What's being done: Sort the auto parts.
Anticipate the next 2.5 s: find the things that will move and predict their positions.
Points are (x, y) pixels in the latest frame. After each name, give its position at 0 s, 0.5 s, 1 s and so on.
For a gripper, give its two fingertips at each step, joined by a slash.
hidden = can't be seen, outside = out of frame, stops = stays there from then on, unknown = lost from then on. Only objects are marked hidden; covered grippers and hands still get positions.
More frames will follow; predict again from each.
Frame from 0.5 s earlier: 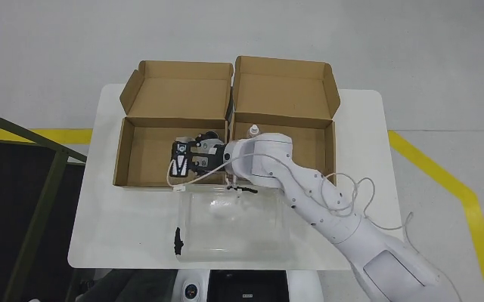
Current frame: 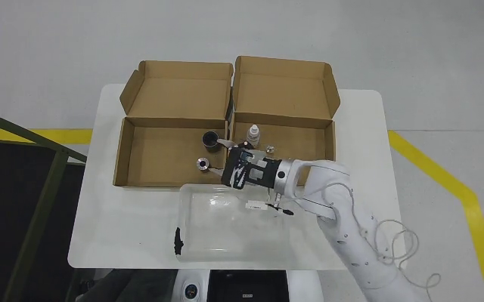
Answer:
robot's right gripper: (210, 170)/(219, 141) (269, 174)/(289, 144) (334, 174)/(375, 146) (353, 183)/(406, 151) stops

